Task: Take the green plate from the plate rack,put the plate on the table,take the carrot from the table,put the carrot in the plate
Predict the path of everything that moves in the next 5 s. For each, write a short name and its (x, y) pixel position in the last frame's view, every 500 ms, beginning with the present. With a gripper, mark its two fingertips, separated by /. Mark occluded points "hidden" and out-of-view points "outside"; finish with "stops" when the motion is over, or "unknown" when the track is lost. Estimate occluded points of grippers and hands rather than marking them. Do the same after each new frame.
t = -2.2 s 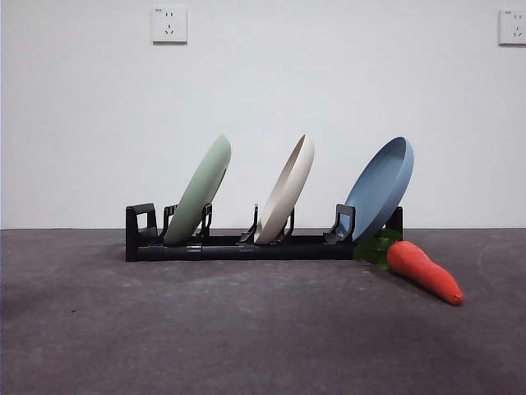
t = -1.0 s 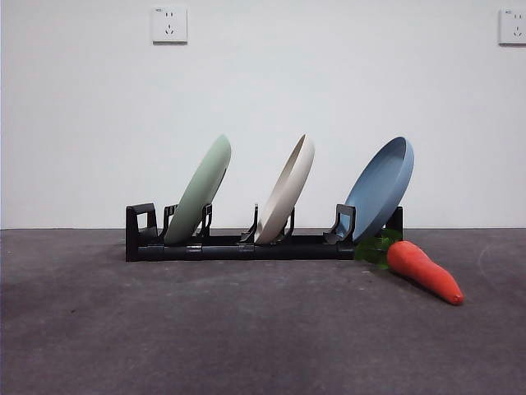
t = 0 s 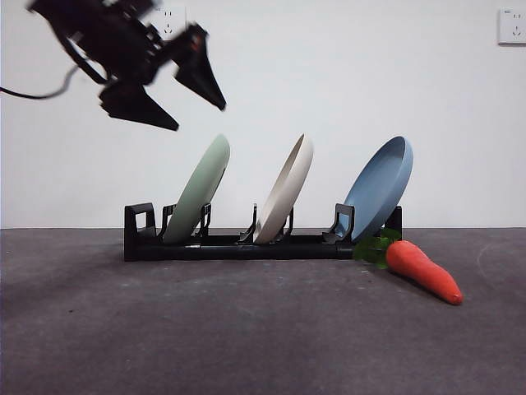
green plate: (198, 190) (198, 190) (200, 183) (198, 126) (206, 103) (238, 207) (256, 273) (257, 281) stops
left gripper: (178, 128)/(224, 109) (204, 159)/(235, 152) (223, 157)/(225, 153) (217, 86)/(220, 82) (230, 70)/(235, 66) (265, 210)/(271, 204) (286, 238)/(304, 238) (297, 157)/(334, 173) outside outside outside
right gripper: outside outside outside outside outside outside outside outside (394, 207)/(458, 225) (387, 262)/(445, 264) (398, 261)/(429, 255)

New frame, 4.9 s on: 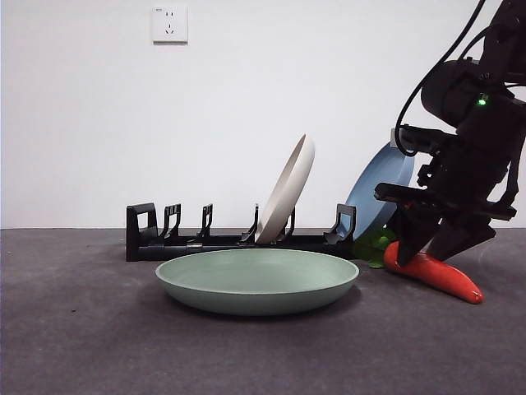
orange carrot with green leaves: (419, 267) (400, 228) (282, 239) (253, 264) stops
right gripper: (400, 266)/(431, 260) (379, 227)/(411, 221) (268, 240)/(300, 235) (233, 218)/(285, 224) (320, 80)/(387, 132) outside outside outside outside outside outside

